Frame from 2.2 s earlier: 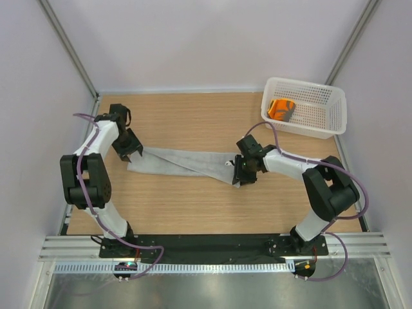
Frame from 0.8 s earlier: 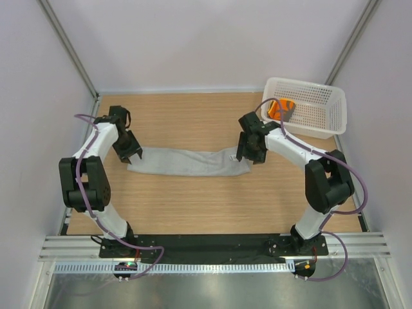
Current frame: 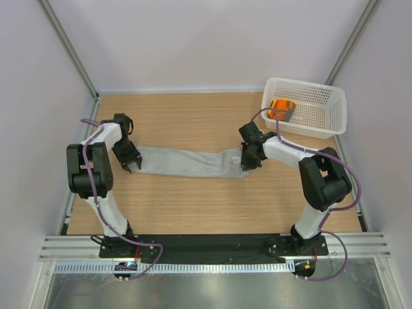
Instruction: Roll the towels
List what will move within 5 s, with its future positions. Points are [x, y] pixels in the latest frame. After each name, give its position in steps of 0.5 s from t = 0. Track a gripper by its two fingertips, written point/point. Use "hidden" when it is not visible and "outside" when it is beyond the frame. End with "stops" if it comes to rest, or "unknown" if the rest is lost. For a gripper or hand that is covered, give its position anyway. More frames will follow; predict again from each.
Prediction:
grey panda towel: [191, 163] [190, 163] [193, 175] [191, 176] [191, 176] [194, 176] [201, 175] [203, 173] [206, 170] [206, 170] [203, 169]
robot's left gripper: [132, 172]/[139, 168] [130, 175]/[136, 171] [130, 176]/[136, 172] [125, 171]/[131, 169] [126, 172]/[131, 170] [129, 174]/[133, 172] [170, 171]/[174, 170] [211, 175]/[212, 175] [211, 176]/[212, 176] [206, 179]/[206, 179] [204, 181]/[204, 181]
robot's right gripper: [245, 169]/[245, 169] [249, 167]/[249, 167] [251, 197]/[255, 197] [245, 190]/[261, 193] [245, 197]/[252, 199] [251, 197]/[251, 197] [260, 173]/[260, 173] [265, 164]/[265, 164] stops

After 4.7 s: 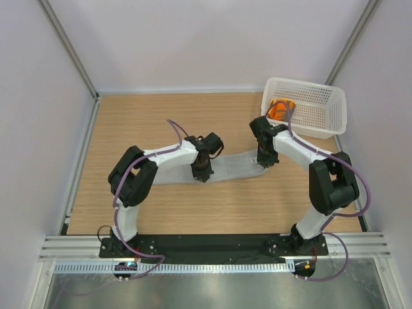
grey panda towel: [206, 170] [200, 168] [193, 167] [185, 168] [181, 169] [178, 170] [174, 171] stops
robot's left gripper: [204, 181]/[204, 181] [205, 181]/[205, 181] [191, 167]/[200, 164] [139, 158]/[152, 153] [123, 173]/[138, 168] [121, 172]/[137, 166] [121, 172]/[137, 166] [121, 172]/[137, 166] [141, 158]/[154, 154] [150, 164]/[157, 161] [153, 161]/[155, 161]
robot's right gripper: [267, 166]/[267, 166] [259, 154]/[259, 154] [232, 143]/[232, 143] [199, 145]/[199, 145] [171, 160]/[171, 160] [161, 165]/[161, 165] [146, 173]/[152, 172] [143, 157]/[157, 156] [195, 159]/[207, 160] [198, 169]/[210, 169] [200, 176]/[211, 177]

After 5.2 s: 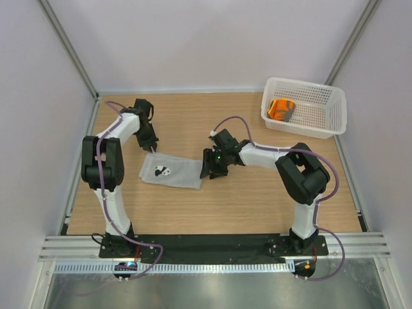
robot's left gripper: [153, 152]/[155, 151] [154, 146]/[156, 145] [143, 171]/[153, 167] [141, 187]/[154, 179] [145, 177]/[147, 175] [148, 155]/[148, 155] [139, 165]/[147, 158] [128, 161]/[138, 152] [156, 159]/[163, 155] [157, 165]/[164, 161] [156, 149]/[168, 145]
robot's right gripper: [201, 177]/[210, 178] [209, 185]/[209, 185] [185, 177]/[185, 177] [188, 187]/[188, 187] [187, 190]/[187, 190] [185, 190]/[185, 190] [184, 191]/[185, 191] [180, 174]/[183, 175] [196, 167]/[196, 167] [199, 170]/[199, 170] [200, 151]/[207, 154]

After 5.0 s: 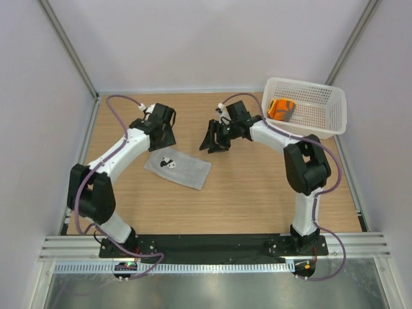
grey panda towel: [178, 168] [179, 168] [180, 167] [180, 167] [190, 173] [195, 176] [196, 178] [194, 176] [190, 175] [189, 174] [186, 173]
robot's left gripper: [158, 148]/[170, 144] [191, 169]/[203, 170] [196, 181]/[208, 184] [196, 186]/[199, 186] [210, 191]/[210, 191] [218, 193]/[218, 193] [216, 193]/[216, 193] [216, 186]/[216, 186] [207, 188]/[208, 187] [204, 190]/[204, 190] [202, 189]/[202, 189]
robot's right gripper: [201, 148]/[209, 151] [240, 144]/[250, 148] [245, 153]/[257, 156] [248, 153]/[259, 156] [256, 154]/[269, 158] [256, 152]/[270, 157] [238, 160]/[245, 163] [226, 167]/[231, 169] [220, 166]/[225, 168] [208, 171]/[209, 171] [204, 174]/[204, 174]

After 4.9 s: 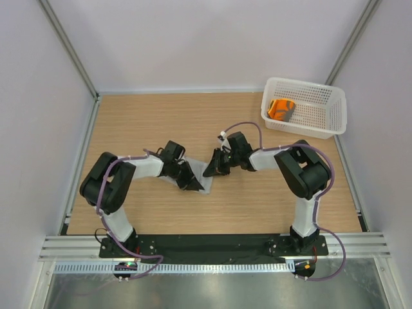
grey panda towel: [187, 174] [184, 169] [185, 166] [185, 165] [186, 164] [186, 164] [188, 165] [196, 176] [200, 176] [204, 176] [204, 176]
robot's left gripper: [202, 189]/[203, 189] [196, 187]/[196, 187] [178, 173]/[182, 173] [192, 179]/[204, 183] [193, 183]/[206, 187] [195, 180]/[196, 180] [199, 182]/[200, 182] [209, 193]/[210, 193] [216, 190]/[217, 189] [220, 186]/[220, 185] [218, 184]/[218, 183]
robot's right gripper: [204, 174]/[205, 175] [202, 172]/[203, 172] [202, 171]/[203, 171] [203, 171]/[203, 171] [203, 171]/[203, 171] [201, 167]/[201, 167] [202, 164]/[203, 164] [217, 156]/[218, 157] [239, 144]/[242, 145] [228, 175]/[235, 178] [221, 178]/[229, 182]

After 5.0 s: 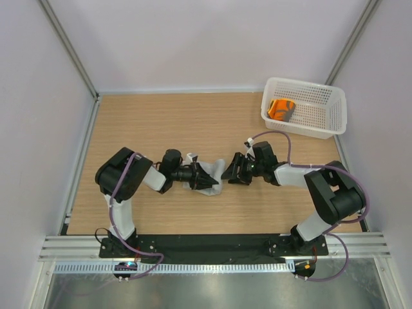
robot's left gripper: [218, 184]/[218, 183] [215, 185]/[215, 183] [213, 184]/[214, 183] [210, 187]/[211, 186] [209, 191]/[213, 189] [209, 187]/[219, 186] [207, 190]/[219, 193] [211, 188]/[223, 190] [218, 189]/[218, 189] [217, 186]/[218, 186] [212, 183]/[212, 183]
robot's right gripper: [221, 177]/[228, 181] [217, 176]/[224, 180] [215, 174]/[222, 177] [212, 172]/[219, 174] [222, 179]/[222, 179] [222, 174]/[223, 174] [224, 175]/[225, 175] [226, 175]/[227, 175] [222, 175]/[224, 175] [224, 160]/[237, 163] [217, 173]/[227, 177]

